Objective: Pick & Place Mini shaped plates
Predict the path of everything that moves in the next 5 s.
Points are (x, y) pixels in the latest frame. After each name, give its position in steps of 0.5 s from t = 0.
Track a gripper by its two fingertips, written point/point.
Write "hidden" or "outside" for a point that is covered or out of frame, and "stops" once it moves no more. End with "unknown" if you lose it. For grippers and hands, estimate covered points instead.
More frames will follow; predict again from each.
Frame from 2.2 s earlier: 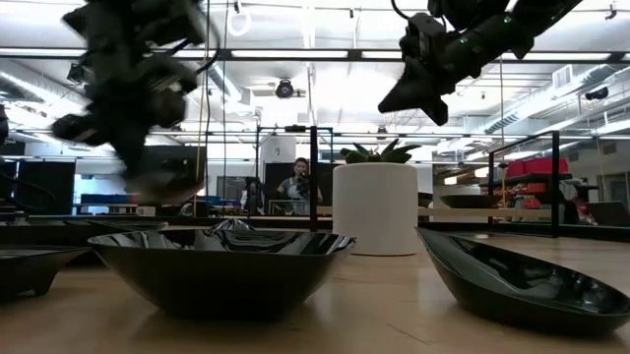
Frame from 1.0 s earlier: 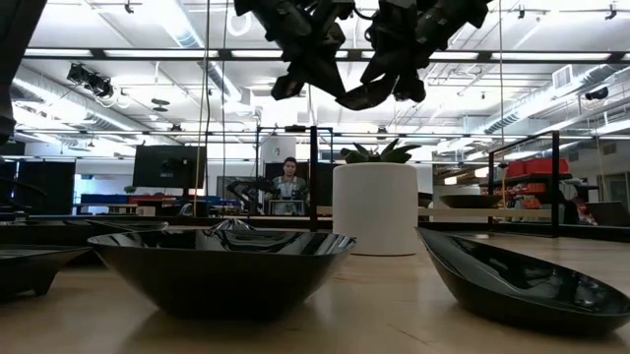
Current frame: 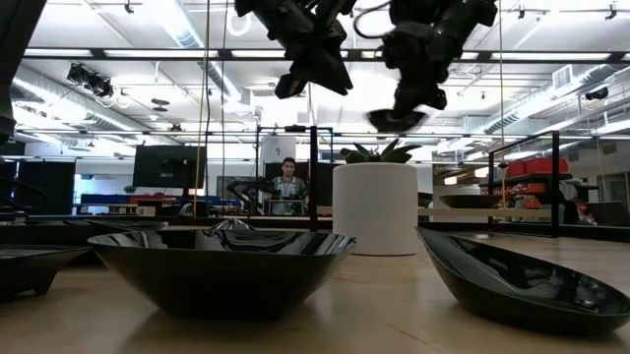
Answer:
small black square dish: (396, 120) (421, 145) (447, 170) (472, 196) (474, 196) (475, 197) (476, 196) (476, 185) (477, 181) (480, 191) (478, 195)
robot's right gripper: (395, 117)/(395, 117) (440, 152)/(440, 151) (455, 177)/(455, 177) (450, 176)/(445, 175) (445, 156)/(447, 159) (446, 172)/(454, 174) (447, 186)/(457, 186) (458, 180)/(459, 180) (469, 173)/(469, 173) (474, 179)/(476, 178) (473, 181)/(479, 179)

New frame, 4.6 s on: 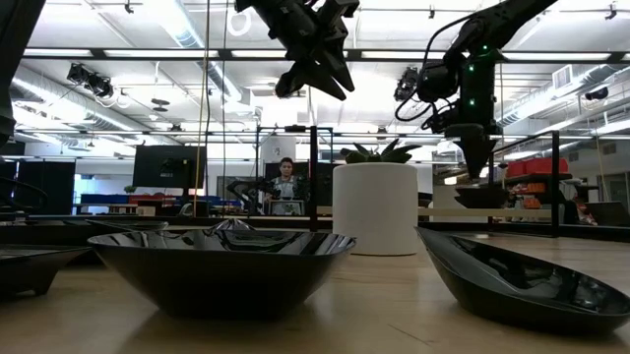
small glossy black oval dish: (231, 231) (231, 231) (231, 231) (231, 231) (231, 231) (231, 231) (231, 231) (231, 231) (245, 231) (258, 230) (265, 228)
robot's left gripper: (345, 99)/(352, 90) (346, 97)/(353, 88) (346, 96)/(353, 87) (345, 96)/(352, 88) (302, 109)/(308, 101) (221, 117)/(224, 108) (190, 193)/(204, 183) (193, 231)/(217, 220) (224, 235)/(234, 229) (250, 204)/(250, 204) (234, 222)/(255, 209)
robot's right gripper: (474, 178)/(477, 177) (476, 182)/(482, 180) (470, 196)/(470, 196) (454, 196)/(454, 196) (441, 160)/(442, 160) (417, 120)/(417, 120) stops

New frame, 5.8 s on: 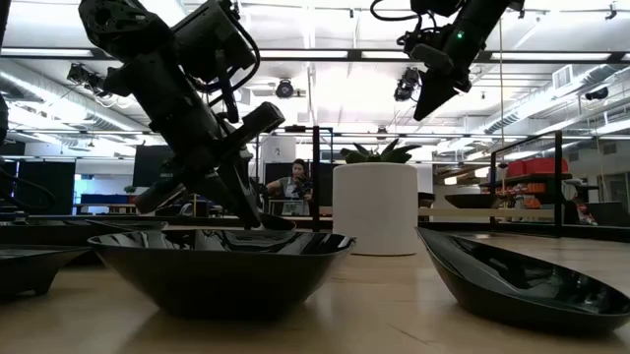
small glossy black oval dish: (275, 223) (308, 152) (346, 144) (377, 143) (375, 160) hidden hidden hidden hidden hidden hidden
robot's left gripper: (256, 224)/(257, 223) (312, 114)/(312, 114) (379, 78)/(379, 78) (369, 132)/(370, 132) (366, 153)/(367, 153) (360, 168)/(360, 168) (359, 169)/(359, 169) (361, 169)/(361, 169) (358, 170)/(362, 170) (359, 152)/(365, 151) (335, 82)/(338, 80)
robot's right gripper: (416, 119)/(417, 119) (438, 82)/(438, 82) (479, 77)/(479, 77) (487, 74)/(488, 74) (487, 73)/(487, 74) (483, 71)/(483, 71) (483, 71)/(483, 71) (483, 71)/(483, 71) stops

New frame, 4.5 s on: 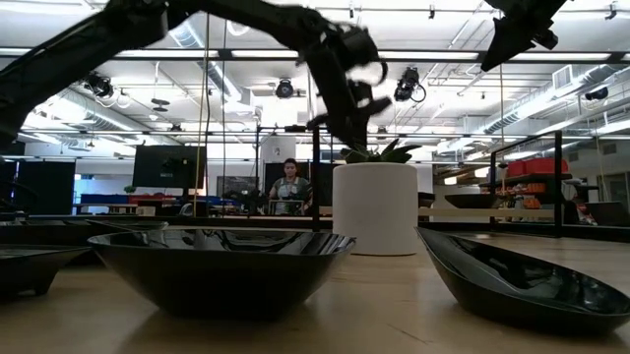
small black footed plate: (311, 248) (311, 248) (311, 248) (311, 248) (311, 248) (311, 248) (311, 248) (313, 248) (327, 247) (310, 230) (308, 122)
robot's left gripper: (359, 152)/(365, 151) (335, 82)/(338, 80) (271, 92)/(273, 90) (249, 154)/(257, 149) (201, 184)/(237, 165) (245, 222)/(275, 209) (265, 229)/(285, 223) (256, 238)/(270, 237) (282, 254)/(293, 253) (277, 236)/(278, 236) (241, 134)/(241, 132)
robot's right gripper: (483, 71)/(483, 71) (480, 74)/(480, 75) (479, 83)/(480, 83) (479, 89)/(479, 89) (452, 59)/(453, 60) outside outside outside outside outside outside

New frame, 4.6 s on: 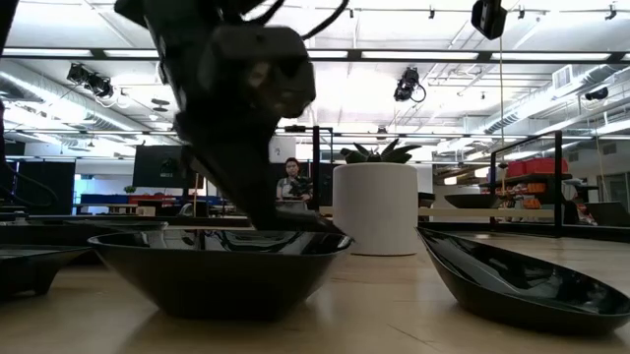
small black footed plate: (305, 226) (309, 96) (338, 64) (345, 63) (347, 64) (348, 65) (365, 94) (386, 129) (407, 165) hidden hidden
robot's left gripper: (265, 226)/(266, 226) (262, 102)/(262, 101) (334, 69)/(334, 69) (332, 74)/(334, 72) (332, 75)/(333, 73) (332, 75)/(333, 73) (331, 75)/(334, 72) (325, 83)/(341, 63) (321, 85)/(339, 68) (319, 93)/(336, 77) (318, 98)/(334, 84)
robot's right gripper: outside outside (382, 20)/(386, 39) (361, 44)/(365, 55) (358, 42)/(363, 55) (357, 62)/(361, 70) (356, 63)/(357, 64) (412, 106)/(412, 106) (422, 160)/(423, 160) (420, 174)/(421, 175) (417, 179)/(418, 180)

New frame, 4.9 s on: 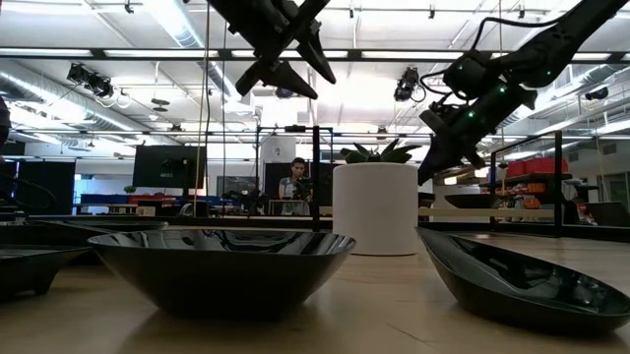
shallow black dish: (96, 236) (96, 236) (96, 236) (96, 236) (96, 236) (98, 236) (108, 227) (143, 181) (179, 135) (250, 68) (306, 20)
robot's left gripper: (318, 98)/(334, 83) (317, 99)/(334, 84) (317, 99)/(334, 84) (261, 138)/(279, 127) (91, 199)/(111, 192) (6, 240)/(36, 224) (70, 227)/(87, 215) (75, 238)/(79, 236) (112, 188)/(112, 188) (267, 61)/(267, 61) (291, 44)/(291, 44)
robot's right gripper: (418, 174)/(419, 174) (415, 184)/(416, 185) (410, 164)/(417, 168) (396, 122)/(400, 128) (388, 73)/(389, 81) (387, 26)/(388, 34) (385, 17)/(386, 25) (384, 15)/(385, 24) outside outside (312, 0)/(317, 37)

